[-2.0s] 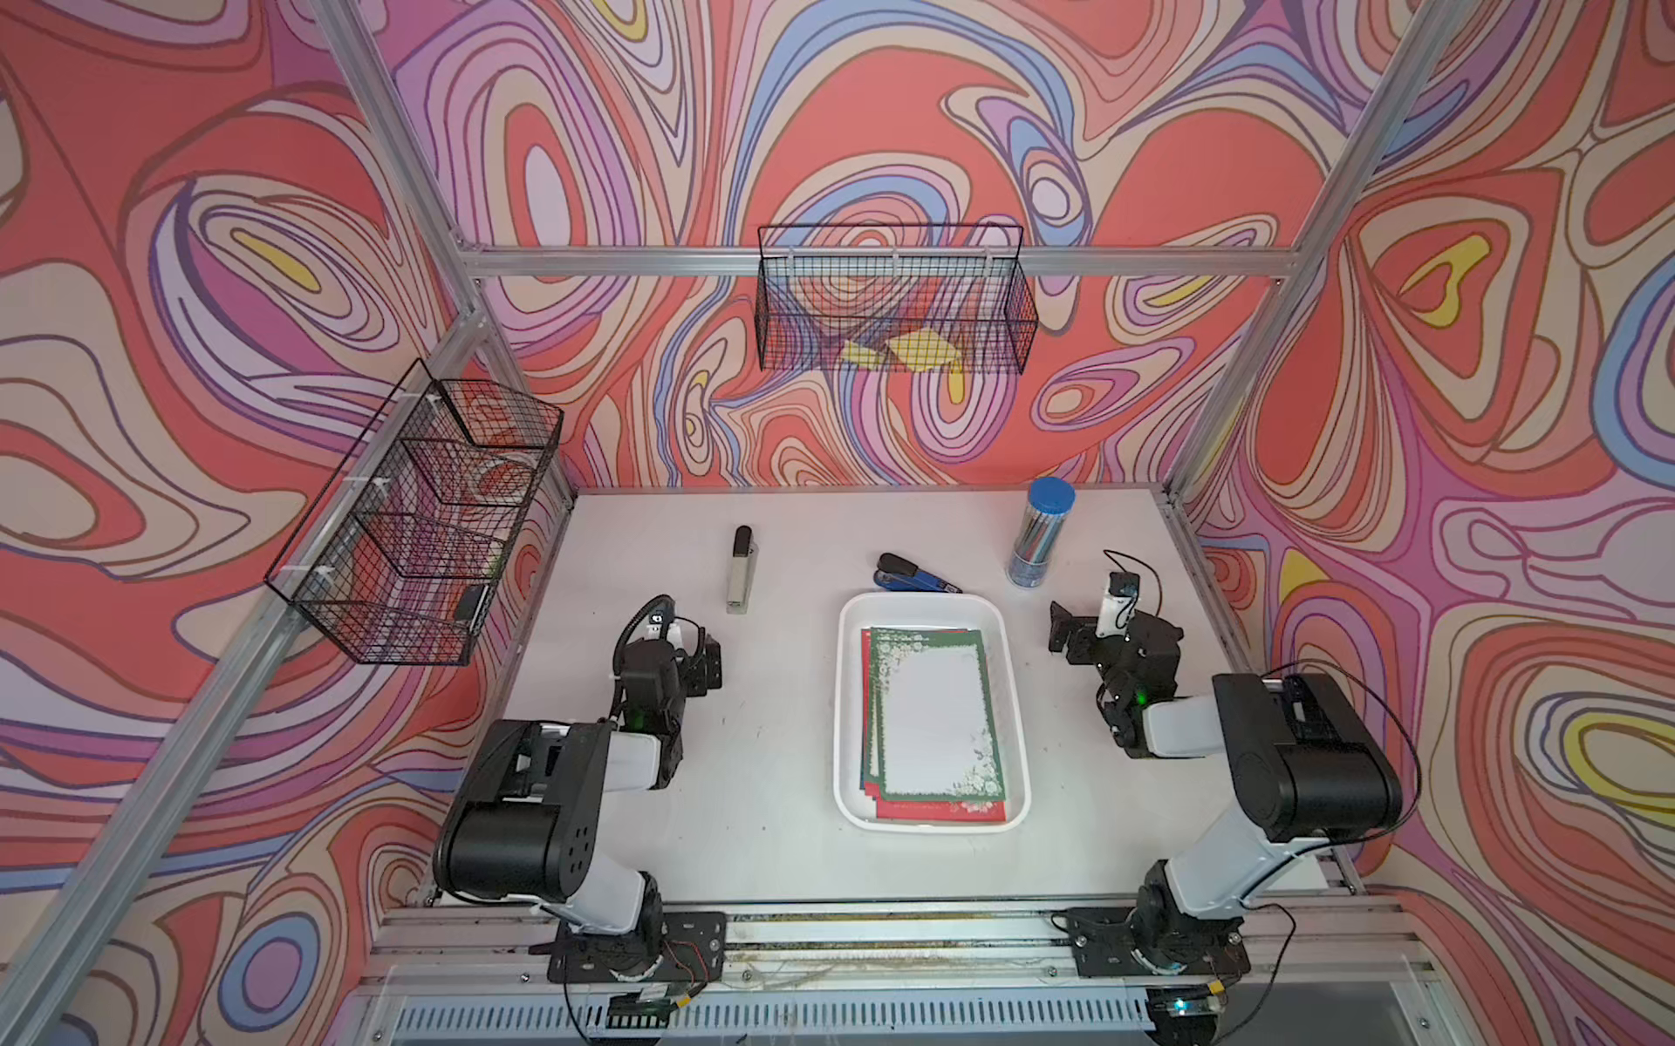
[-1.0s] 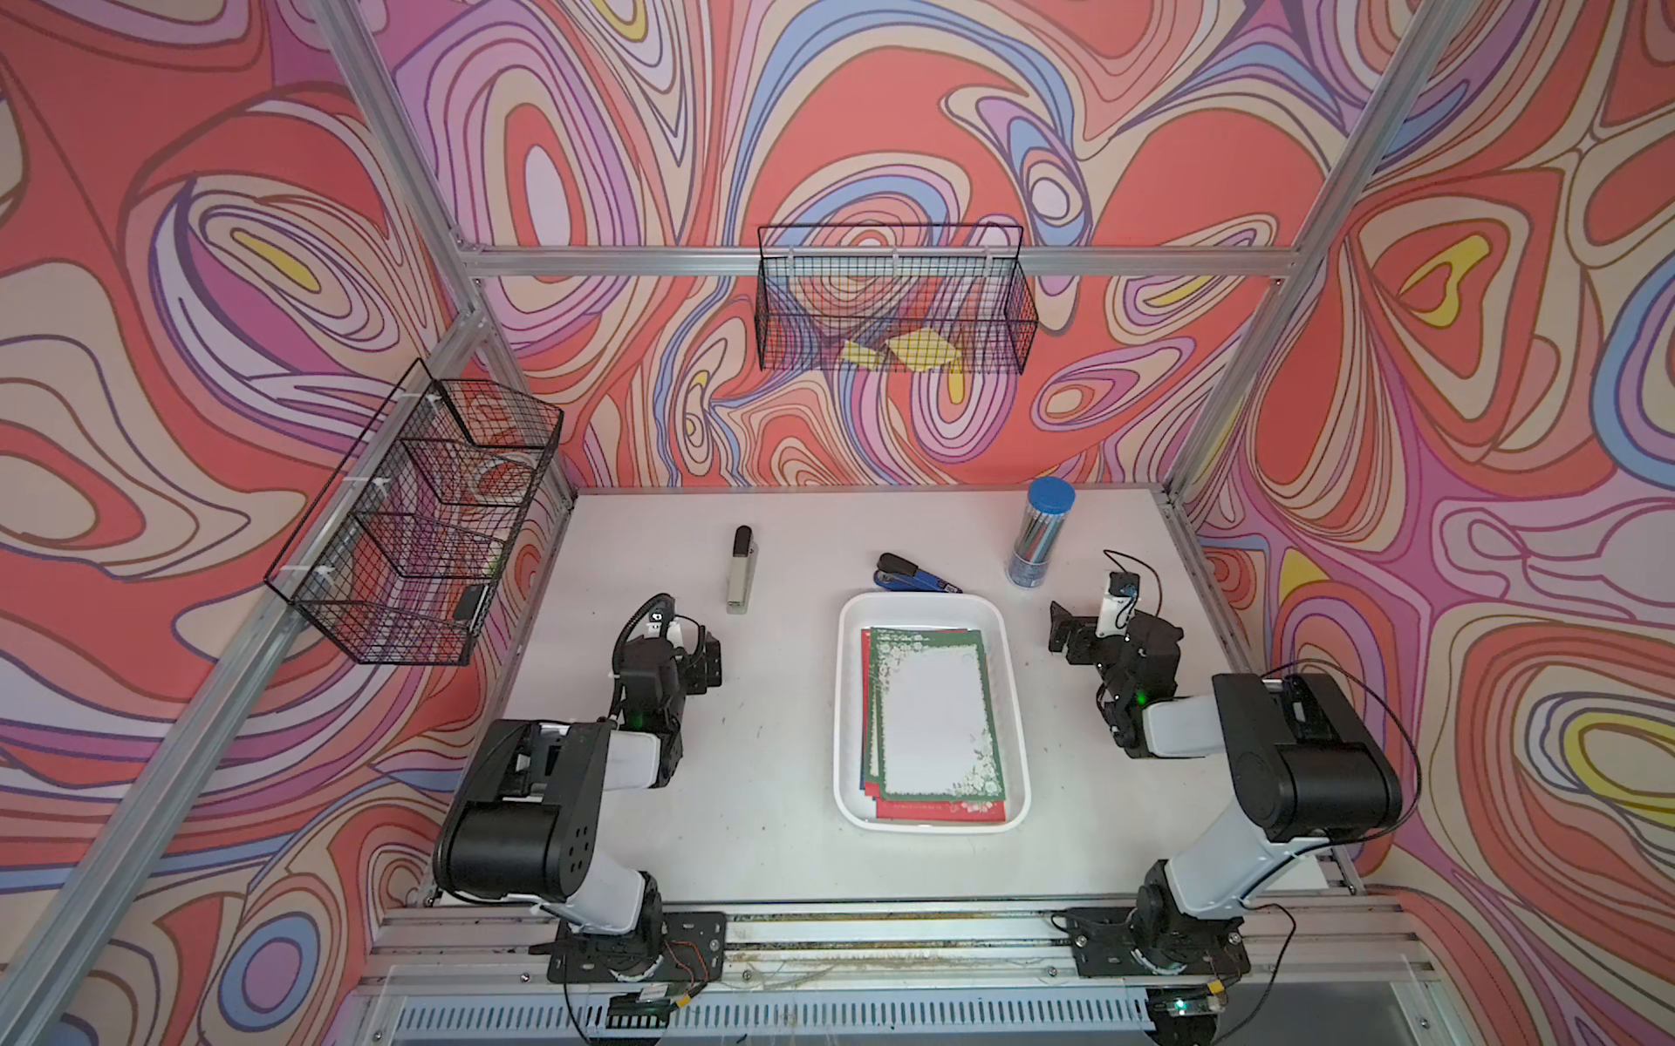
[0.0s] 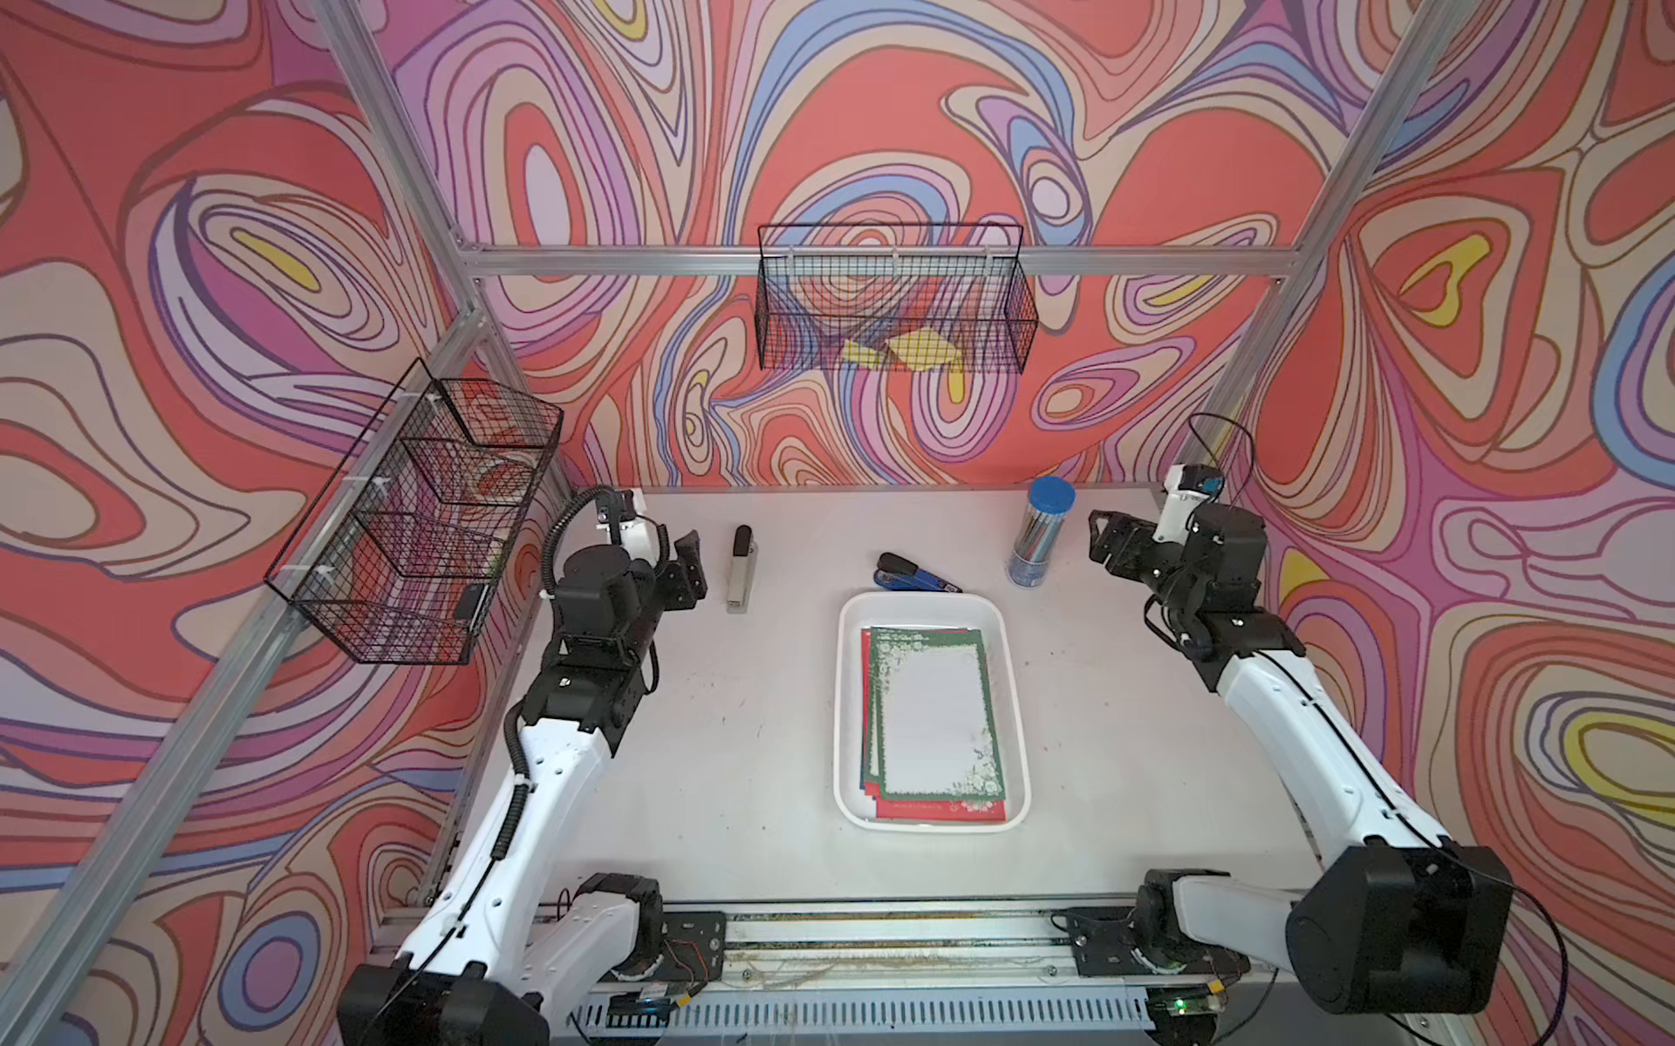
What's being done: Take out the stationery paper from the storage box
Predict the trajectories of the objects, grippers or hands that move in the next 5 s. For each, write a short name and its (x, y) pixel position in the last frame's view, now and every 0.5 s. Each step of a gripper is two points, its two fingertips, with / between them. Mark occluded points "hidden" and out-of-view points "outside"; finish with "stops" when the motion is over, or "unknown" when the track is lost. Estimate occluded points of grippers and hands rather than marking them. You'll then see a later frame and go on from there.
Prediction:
robot's left gripper: (641, 541)/(695, 536) (784, 638)/(817, 643) (802, 684)/(835, 681) (807, 697)/(839, 693) (812, 696)/(843, 692) (815, 695)/(841, 692) (817, 695)/(843, 692) stops
robot's right gripper: (1093, 515)/(1141, 529) (1040, 588)/(1076, 602) (965, 649)/(1006, 653) (949, 661)/(995, 663) (951, 663)/(997, 666) (954, 662)/(1000, 666) (952, 675)/(996, 680) (950, 682)/(996, 687) (949, 685)/(995, 690) (946, 689)/(989, 694) (946, 688)/(977, 692)

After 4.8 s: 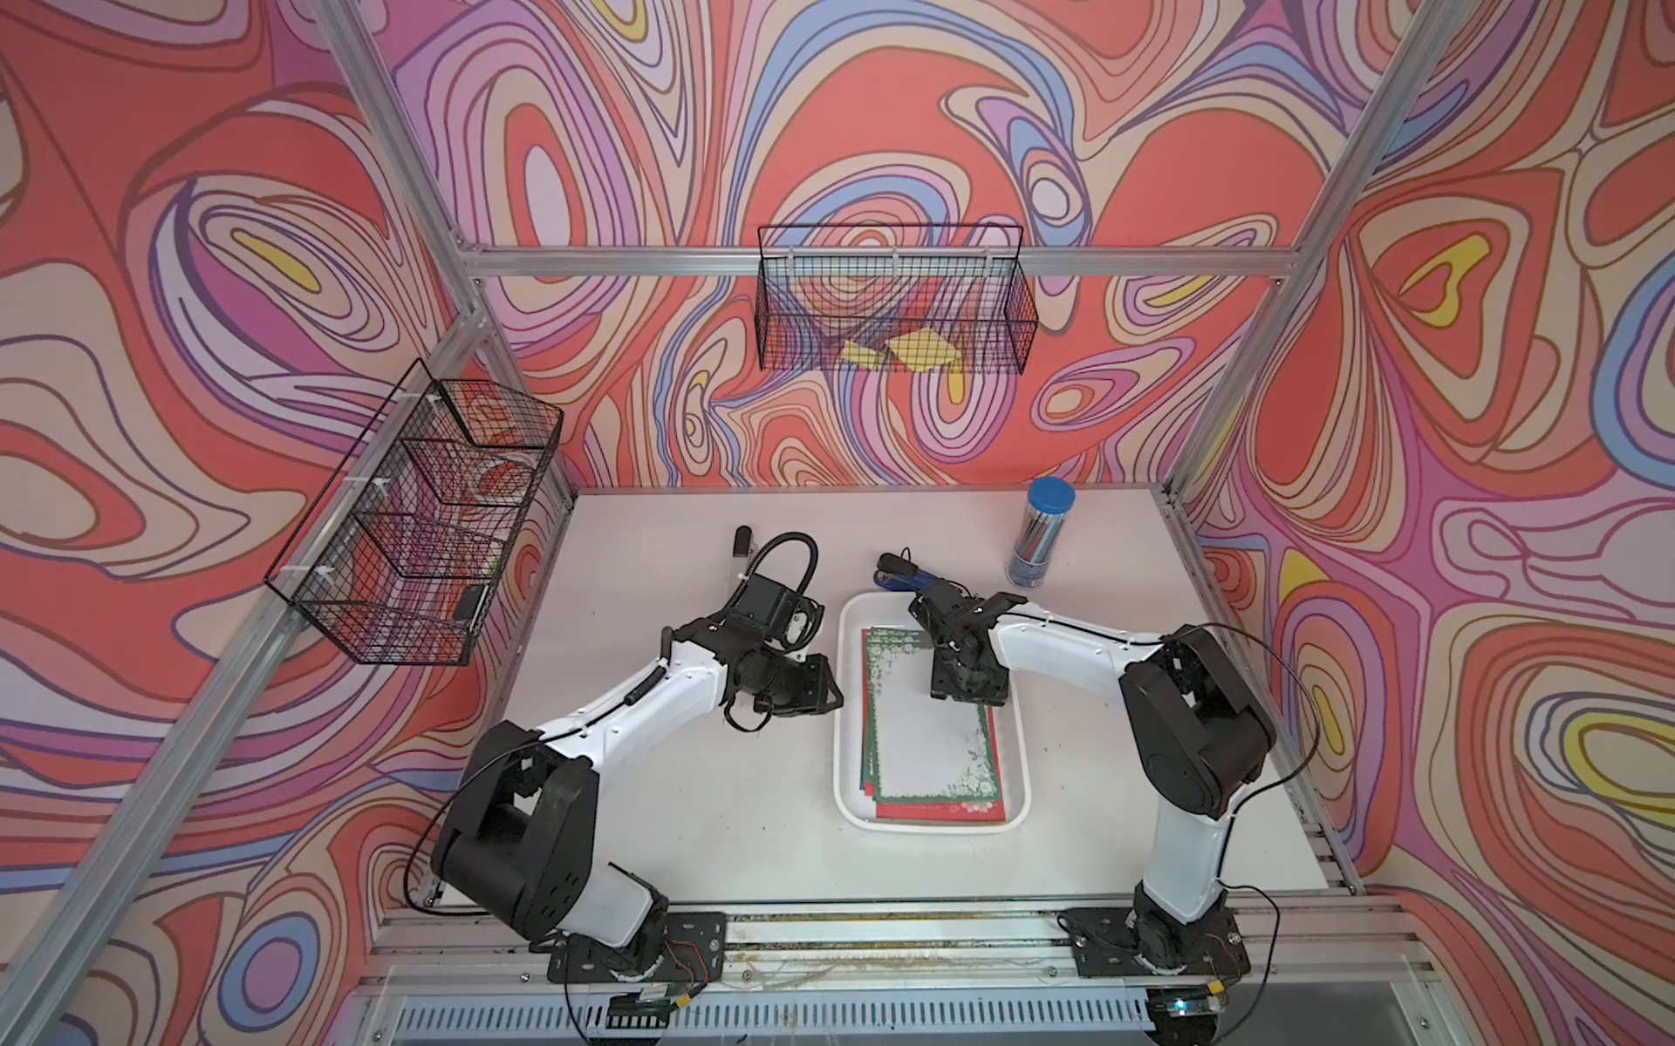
green-bordered stationery paper: (932, 719) (929, 721) (926, 722) (925, 722) (924, 722) (924, 722) (920, 722) (917, 722) (910, 722) (906, 722) (894, 714)

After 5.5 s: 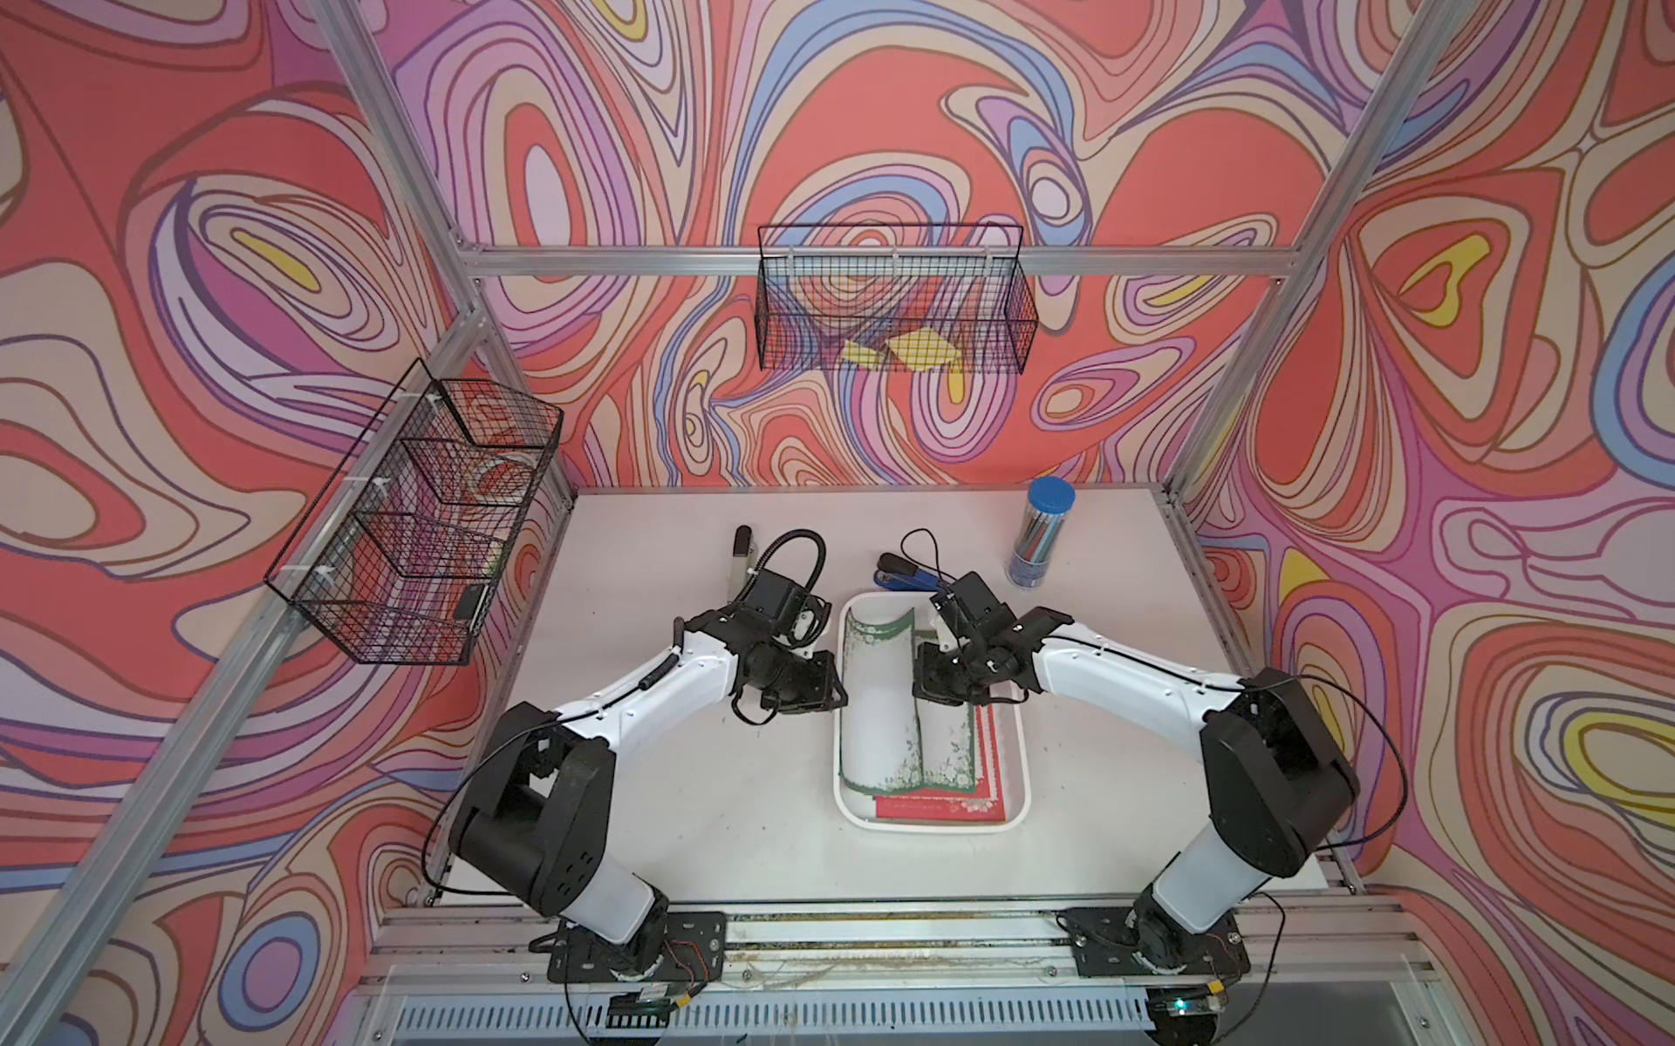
green-bordered stationery paper: (879, 703) (883, 717) (895, 727) (913, 730) (913, 730) (909, 730) (901, 730) (900, 730) (896, 728) stops
robot's right gripper: (915, 692)/(915, 692) (896, 712)/(914, 717) (912, 713)/(952, 721) (928, 714)/(966, 723) (938, 721)/(977, 729) (933, 721)/(969, 729) (928, 716)/(952, 722) (928, 726)/(954, 734) (927, 726)/(947, 732) (926, 716)/(936, 720) (915, 720)/(927, 725)

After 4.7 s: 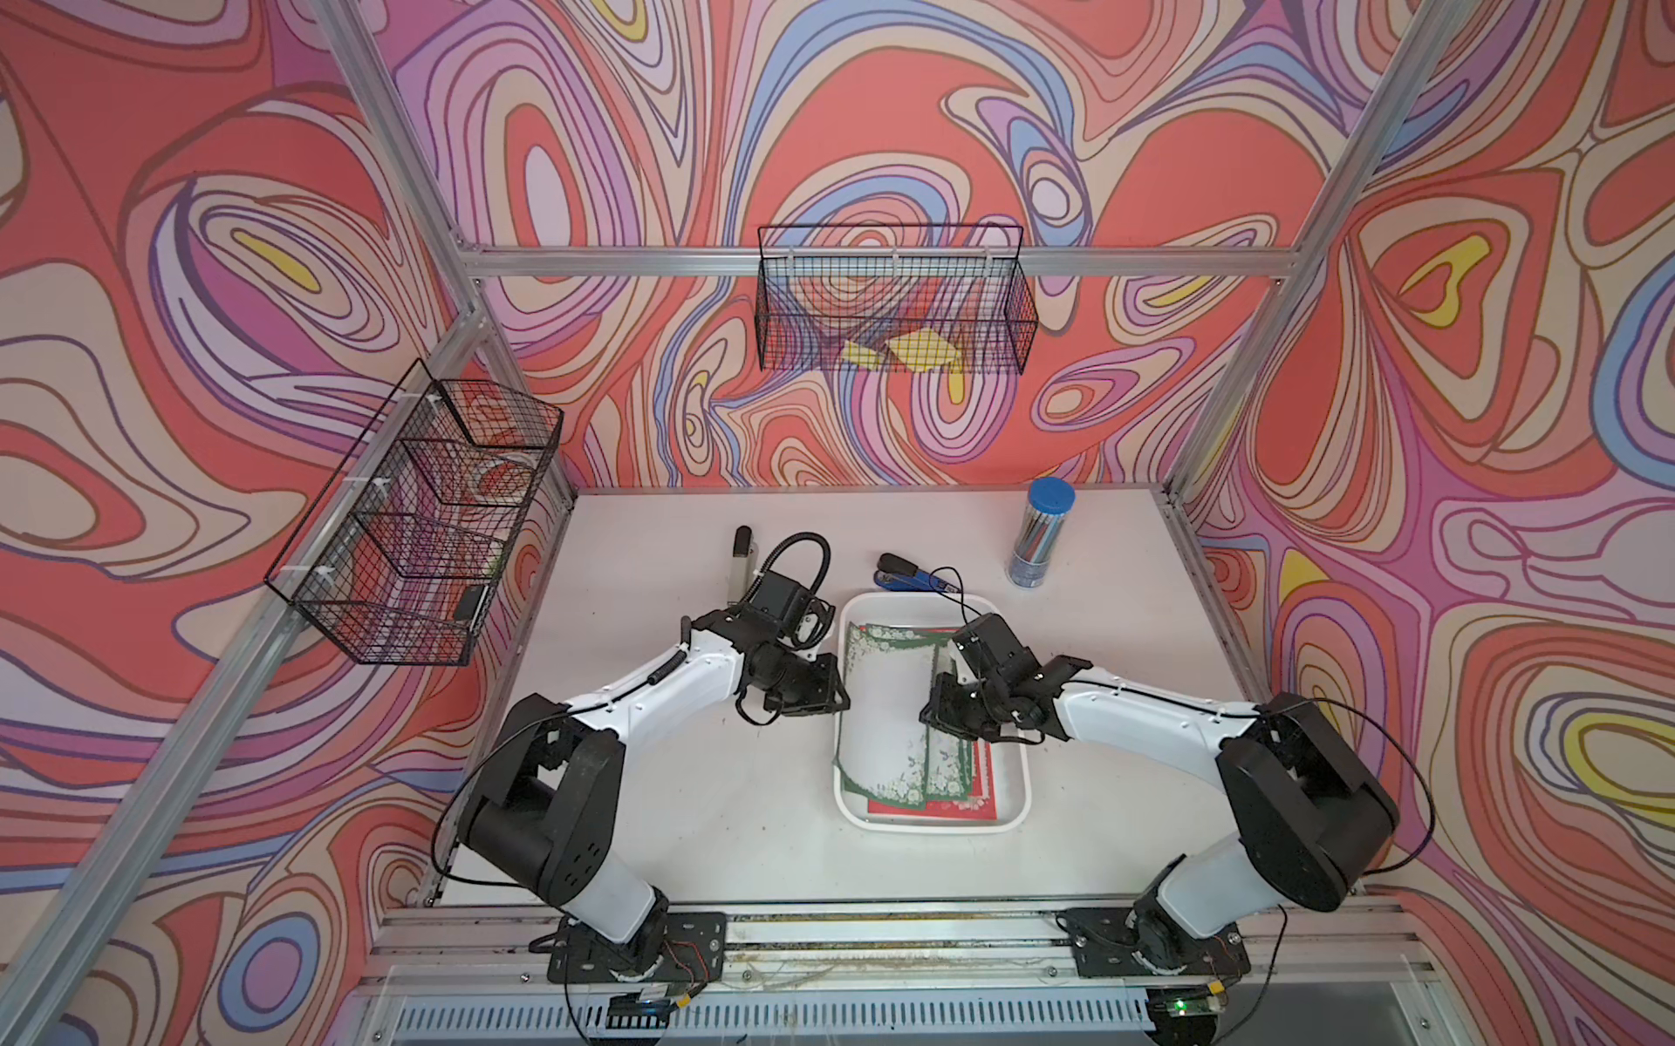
green-bordered stationery paper: (890, 719) (892, 717) (892, 717) (903, 662) (984, 615) (1018, 547) (1053, 473) (1022, 486) (1004, 508) (991, 520) (967, 521)
robot's left gripper: (835, 707)/(849, 706) (838, 714)/(852, 713) (836, 715)/(852, 713) (822, 668)/(849, 668) (807, 614)/(837, 618) (855, 567)/(890, 582) (926, 490)/(938, 508) (957, 500)/(954, 538) (959, 512)/(954, 534) (956, 534)/(951, 552) (946, 549)/(946, 550)
robot's right gripper: (920, 717)/(929, 720) (918, 722)/(929, 727) (924, 722)/(925, 723) (946, 656)/(946, 656) (1000, 611)/(1001, 611) (1040, 546)/(1041, 546) (1132, 495)/(1133, 495) (1099, 512)/(1100, 511) (1086, 537)/(1086, 536) (1078, 550)/(1079, 550) (1077, 552)/(1081, 548)

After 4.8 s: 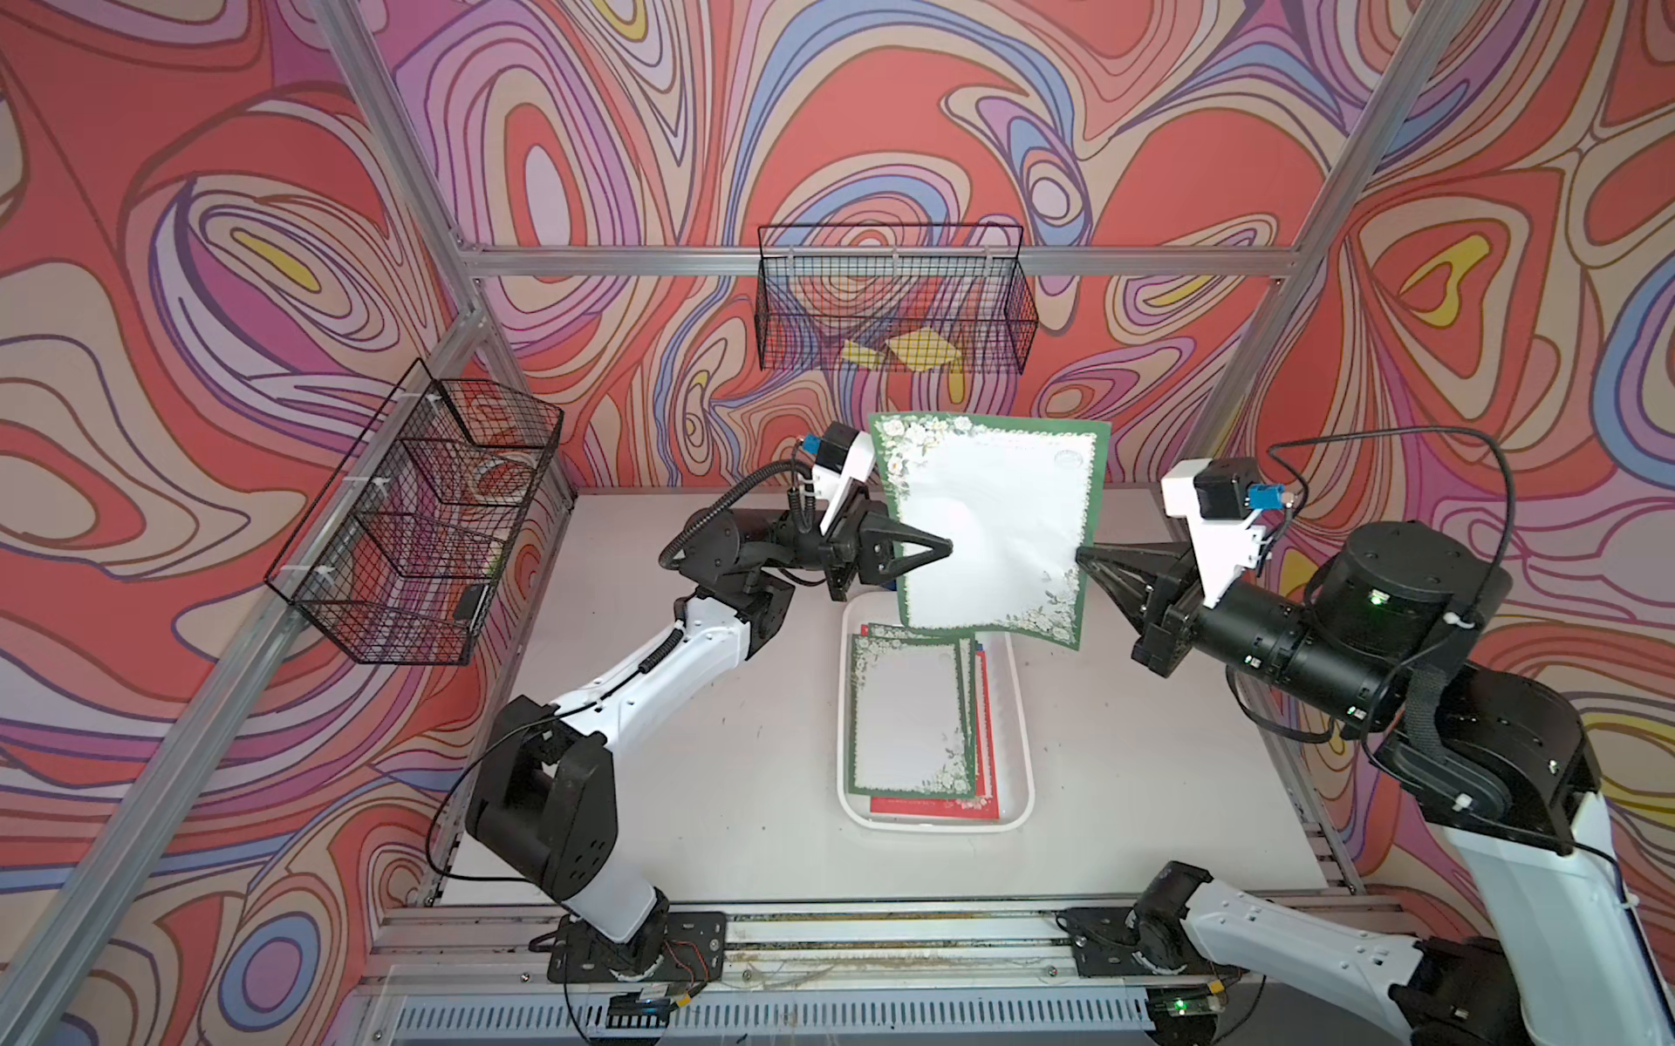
green-bordered stationery paper: (989, 526) (924, 513) (825, 532) (797, 592) (769, 651) (769, 679) (763, 696) (752, 702) (745, 705) stops
robot's left gripper: (950, 548)/(950, 549) (885, 539)/(885, 539) (790, 548)/(790, 548) (782, 589)/(783, 589) (761, 644)/(762, 644) (758, 674)/(758, 674) (744, 690)/(744, 690) (726, 705)/(726, 705) (714, 705)/(715, 705) (706, 712)/(717, 708) (678, 712)/(712, 704)
robot's right gripper: (1078, 552)/(1078, 552) (1054, 558)/(1109, 521) (1026, 552)/(1080, 518) (1019, 559)/(1069, 526) (998, 564)/(1045, 530) (986, 569)/(1030, 535) (981, 570)/(1023, 538) stops

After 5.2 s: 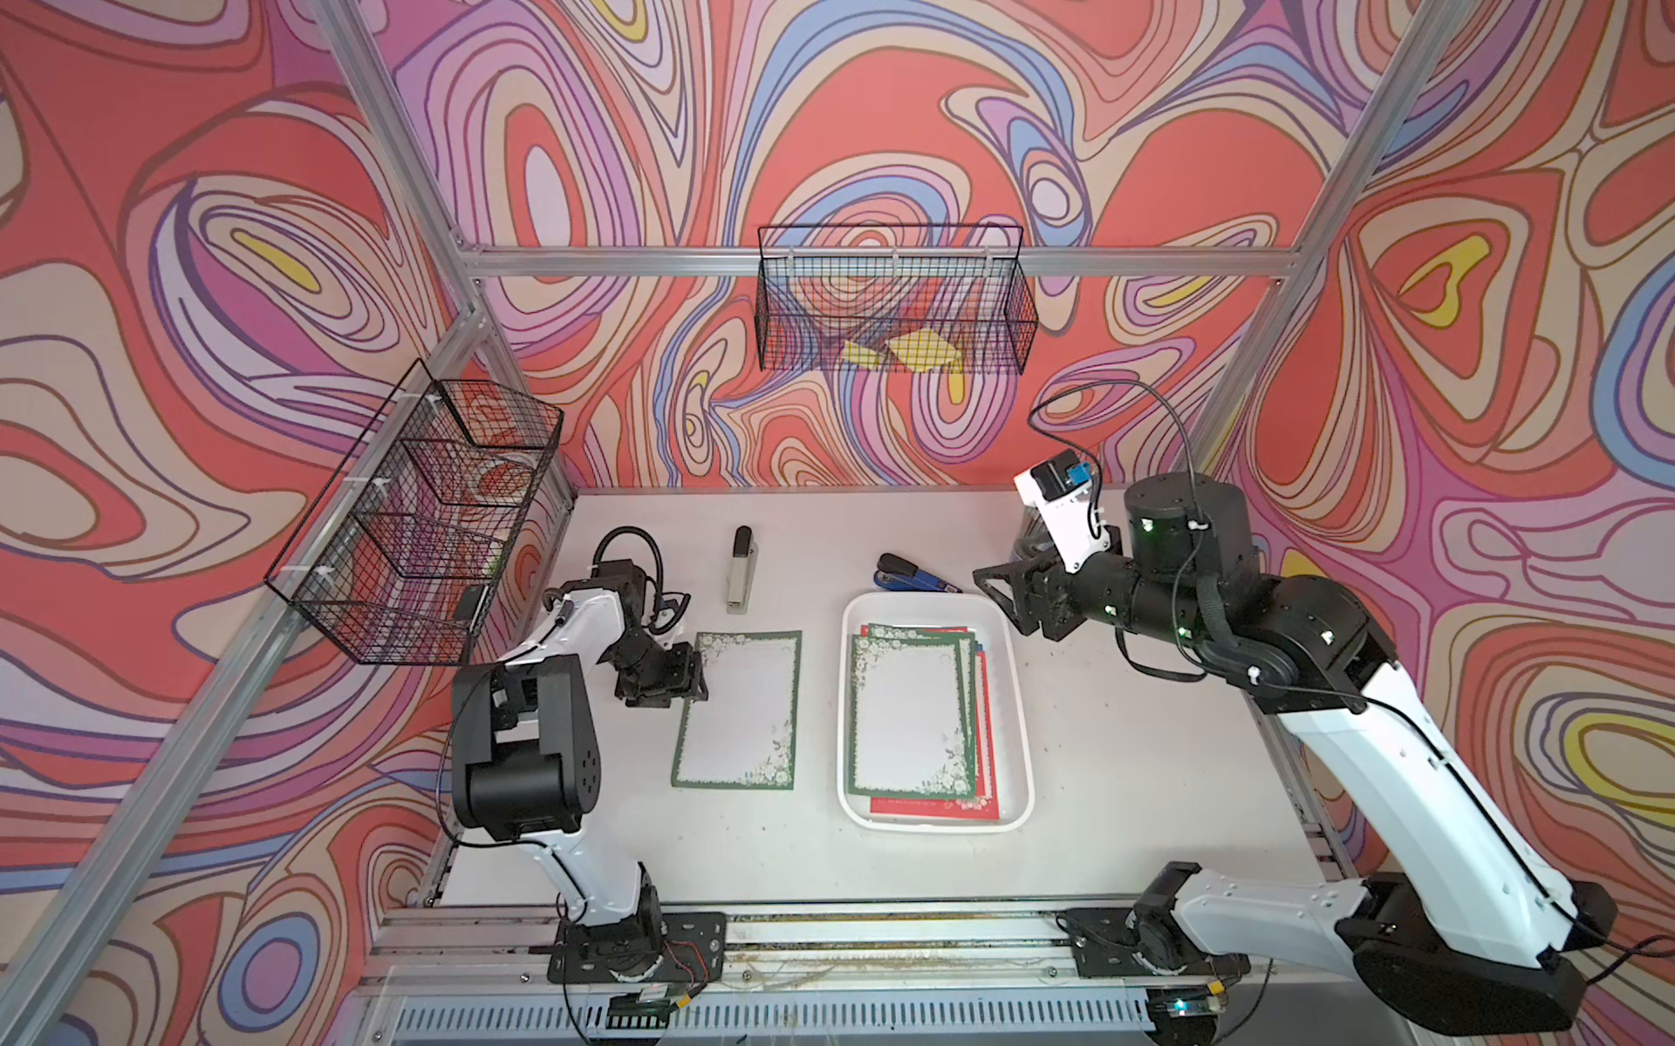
robot's left gripper: (670, 703)/(705, 697) (675, 648)/(711, 650) (775, 627)/(801, 661) (818, 660)/(830, 706) (822, 637)/(838, 678) (819, 624)/(837, 661) (818, 628)/(837, 660) (817, 640)/(835, 670) (823, 652)/(840, 680) stops
robot's right gripper: (976, 576)/(1020, 547) (987, 581)/(1041, 566) (986, 601)/(1041, 593) (1004, 624)/(1056, 623) (990, 646)/(1035, 646) (976, 657)/(1016, 659) (969, 676)/(1002, 679) (966, 686)/(992, 690) (957, 690)/(978, 694) stops

